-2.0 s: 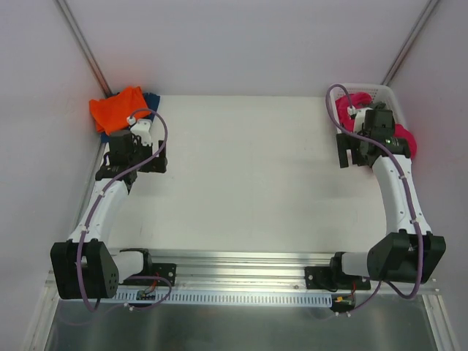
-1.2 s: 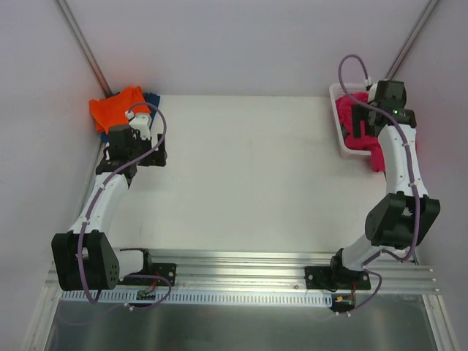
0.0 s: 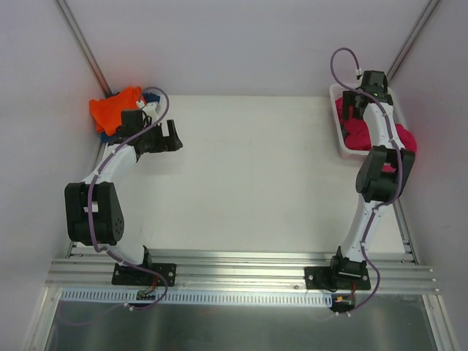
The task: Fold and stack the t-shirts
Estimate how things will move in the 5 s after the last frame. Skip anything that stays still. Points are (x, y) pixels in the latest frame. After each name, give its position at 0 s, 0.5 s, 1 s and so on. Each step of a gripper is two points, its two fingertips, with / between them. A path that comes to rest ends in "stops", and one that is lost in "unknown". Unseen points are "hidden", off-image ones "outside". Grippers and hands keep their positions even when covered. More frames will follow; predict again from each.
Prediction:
crimson t-shirt: (379, 137) (379, 137) (378, 136) (356, 131) (283, 130) (201, 150) (231, 150) (262, 150) (302, 154) (289, 156) (263, 157)
robot's left gripper: (160, 146)/(182, 145) (173, 143)/(193, 140) (180, 141)/(200, 140) (178, 141)/(199, 141) (135, 135)/(159, 128) (114, 148)/(135, 135) (118, 149)/(139, 136) (119, 149)/(139, 136) (121, 151)/(141, 138) (124, 157)/(143, 143) (127, 148)/(146, 136)
robot's right gripper: (350, 119)/(376, 118) (359, 144)/(374, 143) (368, 141)/(368, 141) (335, 99)/(335, 99) (255, 63)/(255, 63) (229, 62)/(229, 62) (294, 77)/(294, 77) (320, 50)/(320, 50) (388, 62)/(388, 62) (226, 76)/(234, 73) (238, 98)/(257, 94)

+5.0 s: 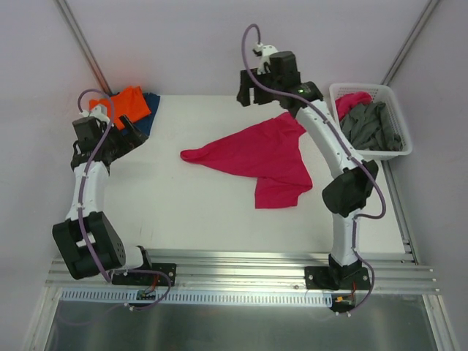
robot's left gripper: (127, 148)/(146, 136) (167, 147)/(184, 141) (179, 135)/(194, 130) (178, 131)/(194, 126) (178, 135)/(194, 129) (180, 138)/(196, 133) (180, 138)/(197, 133) (180, 138)/(197, 133) (180, 139)/(197, 134) (179, 138)/(196, 133) (159, 124)/(177, 117)
robot's right gripper: (238, 98)/(257, 94) (286, 103)/(305, 103) (278, 126)/(293, 125) (271, 135)/(282, 134) (279, 130)/(291, 129) (274, 132)/(284, 132) (267, 125)/(278, 123) (266, 124)/(276, 122) (267, 133)/(276, 131) (271, 137)/(271, 137) (221, 138)/(221, 138)

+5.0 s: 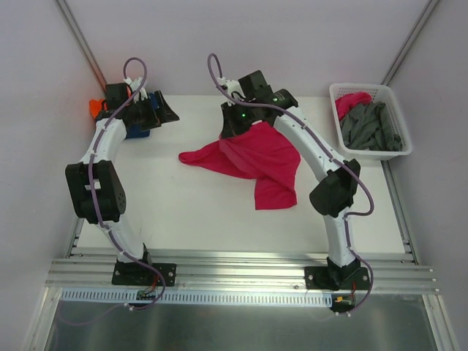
crimson t-shirt: (256, 159) (246, 159) (233, 168) (227, 174) (227, 174) (227, 174) (227, 174) (228, 173) stops
robot's left gripper: (161, 124)/(178, 117) (133, 114)/(151, 105) (135, 116)/(152, 106) (150, 154)/(166, 143) (159, 156)/(175, 146) (175, 161)/(191, 153) (175, 160)/(193, 153) (174, 159)/(192, 153) (173, 158)/(190, 152) (178, 156)/(197, 152) (177, 155)/(196, 152)
robot's right gripper: (224, 137)/(224, 137) (192, 159)/(192, 159) (193, 188)/(203, 179) (246, 131)/(259, 132) (263, 135)/(273, 136) (285, 127)/(295, 129) (285, 133)/(295, 135) (289, 133)/(299, 134) (294, 127)/(305, 128) (299, 123)/(311, 124) (297, 132)/(307, 134)

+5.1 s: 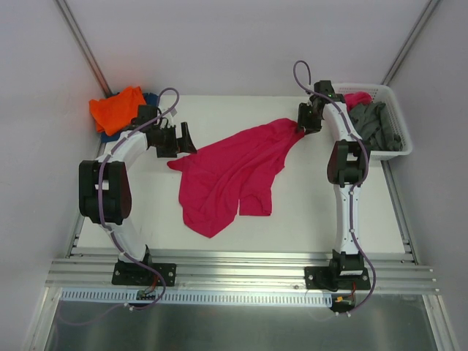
crimson t-shirt: (230, 172) (230, 172) (230, 172) (230, 172) (231, 165) (240, 136) (244, 113) (253, 145) (247, 145) (261, 104) (253, 141)
robot's left gripper: (177, 155)/(196, 151) (175, 155)/(194, 150) (169, 160)/(189, 155) (177, 161)/(182, 160) (174, 140)/(174, 140) (172, 102)/(173, 102) (152, 65)/(153, 65) (146, 80)/(146, 80) (152, 90)/(152, 90) (145, 72)/(146, 72) (151, 94)/(152, 94)
robot's right gripper: (297, 133)/(306, 134) (300, 133)/(302, 133) (302, 133)/(302, 133) (301, 133)/(301, 133) (305, 127)/(305, 127) (325, 84)/(325, 84) (349, 78)/(349, 78) (364, 108)/(364, 108) (344, 92)/(344, 92) (347, 87)/(347, 87) (347, 118)/(347, 118)

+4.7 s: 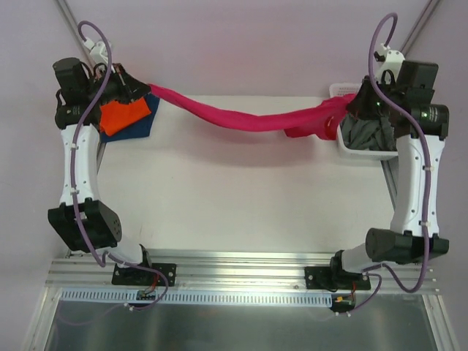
crimson t-shirt: (263, 119) (244, 161) (259, 153) (259, 189) (252, 181) (249, 173) (246, 166) stops
robot's left gripper: (150, 86)/(150, 86) (147, 95)/(147, 95) (140, 102)/(140, 102) (135, 106)/(135, 107) (149, 120)/(149, 120) (153, 119)/(153, 119) (155, 135)/(166, 130) (156, 143)/(167, 138) (156, 145)/(168, 141) (156, 143)/(167, 138) (155, 141)/(167, 137)
robot's right gripper: (349, 107)/(349, 107) (348, 122)/(348, 122) (372, 123)/(372, 123) (374, 136)/(374, 136) (340, 126)/(340, 126) (323, 129)/(333, 130) (314, 125)/(327, 127) (275, 129)/(289, 130) (266, 117)/(280, 119) (269, 126)/(279, 128) (270, 129)/(270, 129)

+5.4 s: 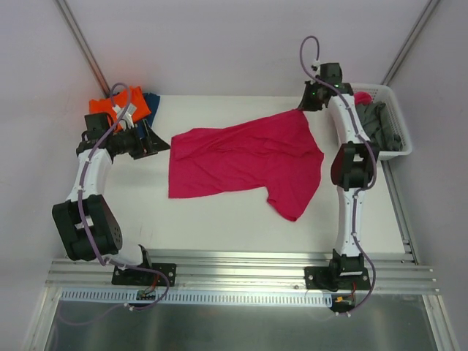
crimson t-shirt: (255, 159) (266, 156) (266, 157) (266, 158) (266, 158) (266, 158) (266, 158) (266, 158) (266, 158) (264, 160) (260, 163)
robot's left gripper: (157, 150)/(169, 145) (161, 144)/(173, 138) (192, 135)/(199, 133) (196, 131)/(202, 128) (203, 132)/(209, 130) (201, 137)/(208, 134) (197, 140)/(204, 137) (199, 140)/(200, 140) (201, 140)/(201, 140) (203, 135)/(203, 135) (203, 135)/(203, 135)
robot's right gripper: (299, 109)/(299, 109) (297, 103)/(297, 103) (292, 110)/(292, 110) (293, 114)/(293, 114) (294, 114)/(294, 114) (294, 114)/(294, 114) (294, 114)/(294, 114) (294, 114)/(294, 114) (294, 114)/(294, 114) (290, 127)/(290, 127) (263, 166)/(276, 167)

